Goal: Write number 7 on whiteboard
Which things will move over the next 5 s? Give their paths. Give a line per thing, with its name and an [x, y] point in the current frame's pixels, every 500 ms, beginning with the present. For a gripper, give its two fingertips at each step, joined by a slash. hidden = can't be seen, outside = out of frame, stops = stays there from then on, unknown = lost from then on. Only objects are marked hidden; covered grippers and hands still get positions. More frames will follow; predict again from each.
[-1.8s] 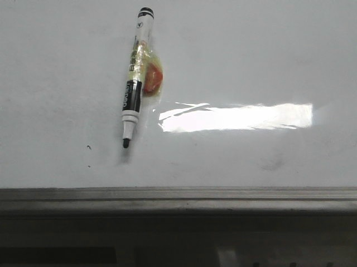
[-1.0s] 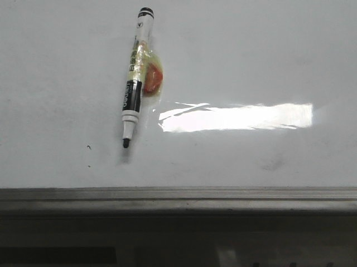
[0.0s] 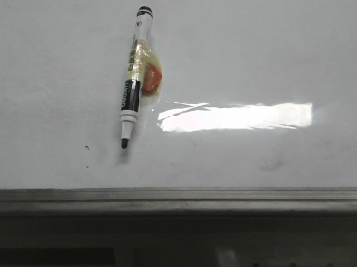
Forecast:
black-and-white marker with taped red magnet: [138, 77] [138, 77] [138, 77] [138, 77] [138, 77] [137, 98] [145, 50] [150, 25] [146, 51] [150, 75] [154, 72]
left gripper: outside outside [28, 43]/[0, 58] [132, 93]/[89, 106] [142, 101]/[112, 108] [133, 138]/[118, 131] [134, 108]/[125, 85] [132, 98]/[125, 67] [117, 140]/[115, 105] [118, 167]/[118, 133] [127, 163]/[128, 128]

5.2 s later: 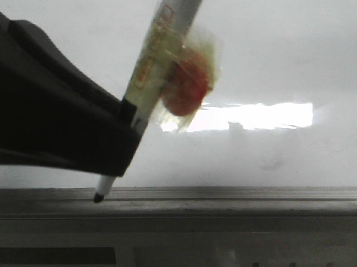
black-and-white marker with taped red magnet: [155, 65] [155, 66] [156, 65] [154, 72] [173, 61] [228, 6] [249, 3] [263, 0] [254, 0] [239, 0] [192, 0]
left gripper: [131, 156]/[131, 120] [127, 169]/[127, 128] [124, 171]/[125, 128] [122, 176]/[122, 132] [116, 124]/[112, 93] [118, 4]/[106, 0] outside outside outside outside outside
right gripper: outside outside [153, 13]/[205, 8] [110, 42]/[174, 34] [114, 57]/[159, 53] outside outside outside outside outside outside

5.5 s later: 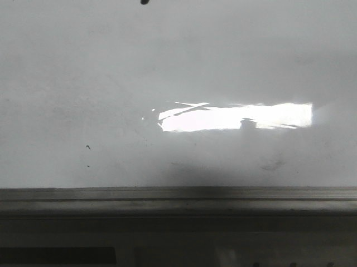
black-and-white marker with taped red magnet: [145, 0] hidden [174, 0] [175, 0] [183, 1] [195, 8] [231, 4] [225, 58] [222, 43] [223, 7] [236, 2]
right gripper: outside outside outside outside [187, 0]/[198, 0] [188, 0]/[200, 0] [223, 0]/[236, 0] [212, 46]/[224, 32] outside outside outside

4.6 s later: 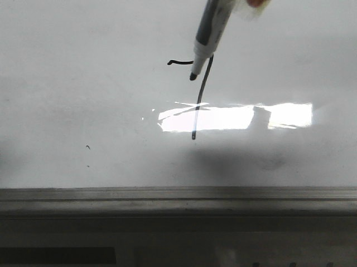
black-and-white marker with taped red magnet: [223, 0] [229, 2] [202, 0] [193, 0] [167, 0] [156, 0] [155, 0] [133, 10] [104, 38] [79, 69] [100, 63]
left gripper: outside [71, 75]/[72, 54] [134, 121]/[142, 80] [150, 87]/[148, 57] [157, 68]/[145, 39] [160, 58]/[145, 32] [161, 55]/[146, 31] [135, 63]/[122, 44] [110, 86]/[97, 69] [89, 106]/[76, 92] [114, 96]/[97, 87]

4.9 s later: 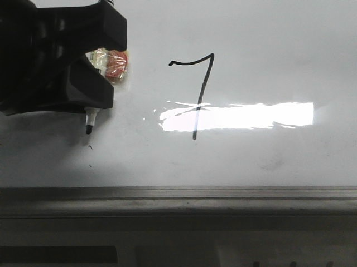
left gripper: [112, 97]/[98, 86] [124, 92]/[94, 90] [137, 87]/[91, 94] [147, 83]/[88, 97] outside outside outside outside outside outside outside

